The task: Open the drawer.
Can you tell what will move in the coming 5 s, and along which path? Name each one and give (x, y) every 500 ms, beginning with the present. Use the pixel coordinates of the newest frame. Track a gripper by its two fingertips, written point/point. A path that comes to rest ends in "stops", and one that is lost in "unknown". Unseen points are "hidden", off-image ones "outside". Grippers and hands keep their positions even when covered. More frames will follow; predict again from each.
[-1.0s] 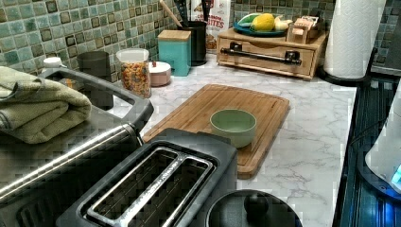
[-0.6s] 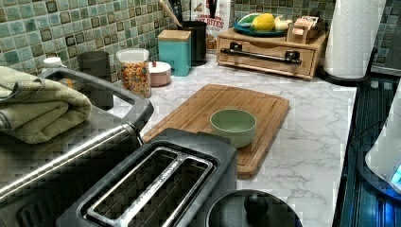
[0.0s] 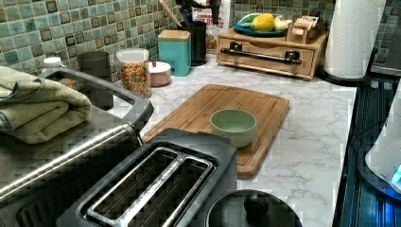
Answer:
black robot gripper: (190, 26)/(216, 24) (206, 38)/(224, 29) (214, 45)/(227, 34) (232, 56)/(242, 45) (246, 56)/(256, 45) (249, 54)/(259, 44) (246, 55)/(258, 45) (244, 61)/(255, 50) (239, 64)/(251, 53) (242, 69)/(253, 56) (245, 73)/(255, 59)

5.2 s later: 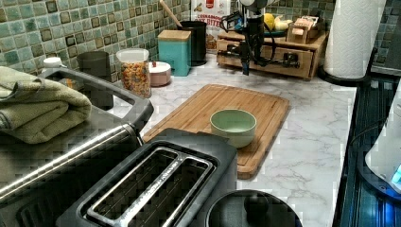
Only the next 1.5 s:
wooden drawer with black handle: (269, 51) (262, 57) (254, 65) (254, 65)
black robot gripper: (246, 75)/(256, 60) (232, 83)/(248, 68) (220, 94)/(237, 78) (219, 94)/(237, 78)

